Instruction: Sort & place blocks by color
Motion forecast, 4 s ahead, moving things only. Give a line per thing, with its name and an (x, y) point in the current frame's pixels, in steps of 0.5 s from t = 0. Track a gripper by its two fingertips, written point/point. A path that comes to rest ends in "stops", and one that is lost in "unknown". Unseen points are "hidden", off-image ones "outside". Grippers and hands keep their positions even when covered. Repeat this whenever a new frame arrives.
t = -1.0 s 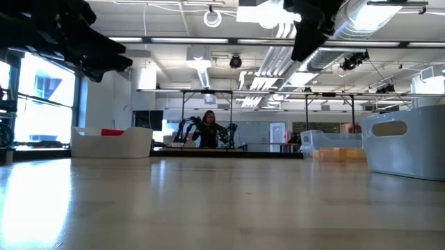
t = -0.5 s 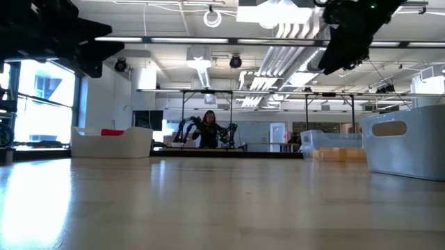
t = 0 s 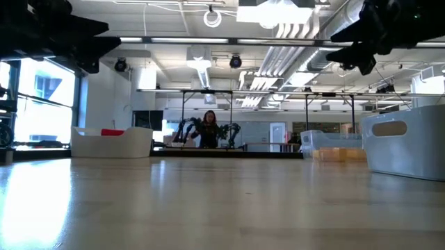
robot's left gripper: (121, 41)/(110, 28) (121, 43)/(110, 35) (123, 47)/(115, 40) (125, 50)/(120, 41) stops
robot's right gripper: (329, 43)/(326, 58) (337, 63)/(330, 78) (333, 77)/(331, 89) (334, 81)/(334, 92) stops

